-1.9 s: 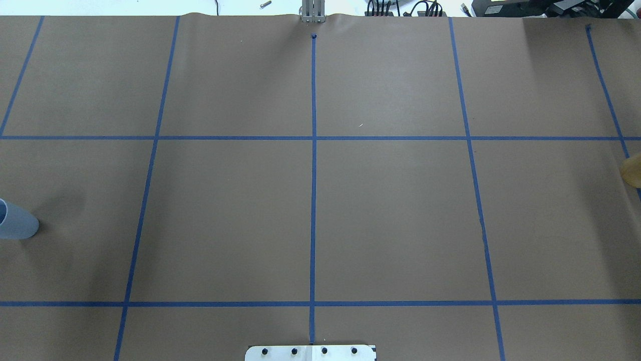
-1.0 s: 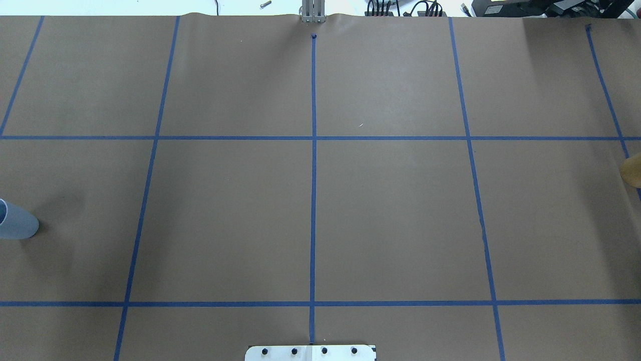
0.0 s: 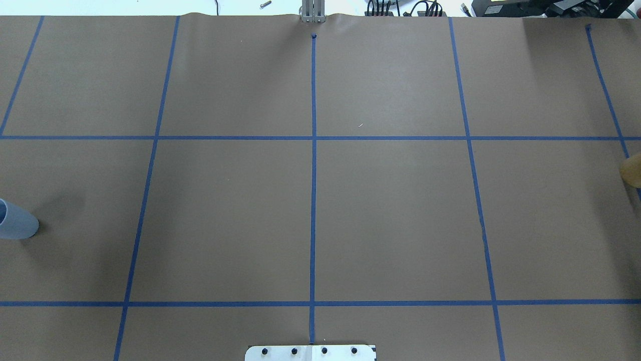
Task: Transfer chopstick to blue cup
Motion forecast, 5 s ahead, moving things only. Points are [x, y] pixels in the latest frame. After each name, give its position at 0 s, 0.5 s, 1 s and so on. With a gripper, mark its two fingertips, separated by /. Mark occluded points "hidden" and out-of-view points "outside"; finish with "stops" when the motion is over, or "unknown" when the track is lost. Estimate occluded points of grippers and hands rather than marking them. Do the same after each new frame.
blue cup: [14, 220] [14, 220] [14, 220] [14, 220] [14, 219] [15, 218] [57, 197] [110, 170] [208, 158] [284, 175] [310, 192]
left gripper: outside outside outside outside outside outside outside [117, 156]/[112, 163] [193, 158]/[189, 165] [276, 177]/[272, 183] [304, 196]/[300, 202]

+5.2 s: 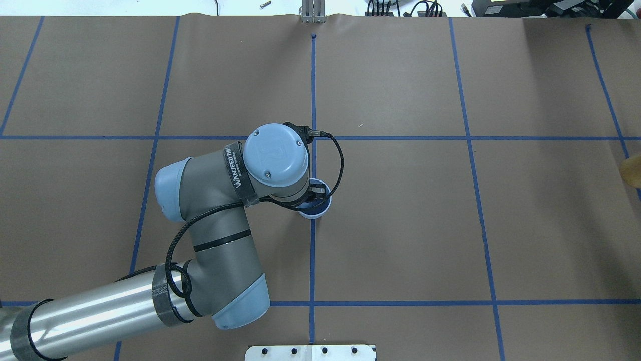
left gripper: [309, 204]/[304, 210] [308, 185]/[289, 193] [275, 139]/[231, 140] [104, 90]/[84, 94] outside outside outside outside outside outside outside

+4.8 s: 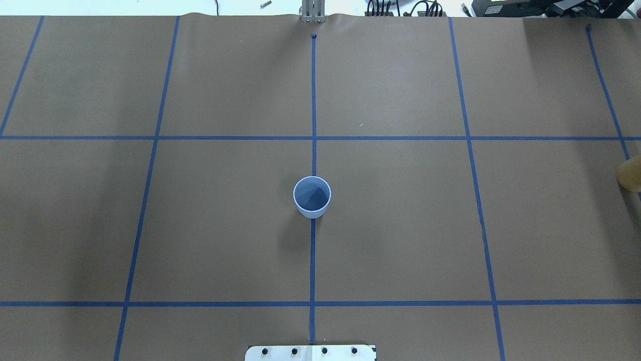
pink chopstick: hidden hidden [533, 88] [455, 102] [372, 134] [338, 172] [329, 185] [335, 184] [335, 165] [329, 157] [323, 170]
right gripper: outside outside [557, 37]/[566, 40] [479, 51]/[488, 55] [389, 95]/[397, 100] [350, 137]/[358, 141] [338, 152]/[346, 156] [347, 149]/[355, 152] [347, 126]/[355, 130] [341, 119]/[349, 122] [330, 133]/[343, 137]

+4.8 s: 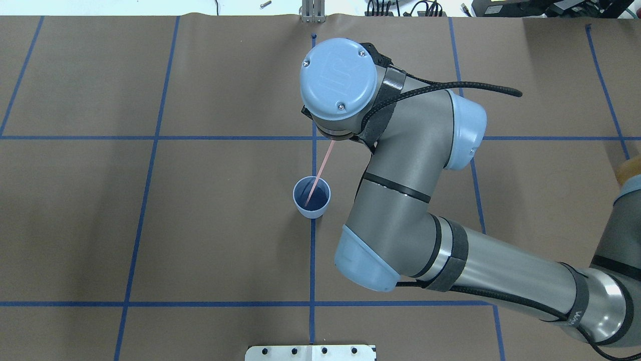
right gripper: [333, 132]/[340, 135] [325, 135]/[348, 140] [364, 88]/[410, 99] [494, 84]/[529, 93] [624, 90]/[640, 96] outside outside outside outside outside outside

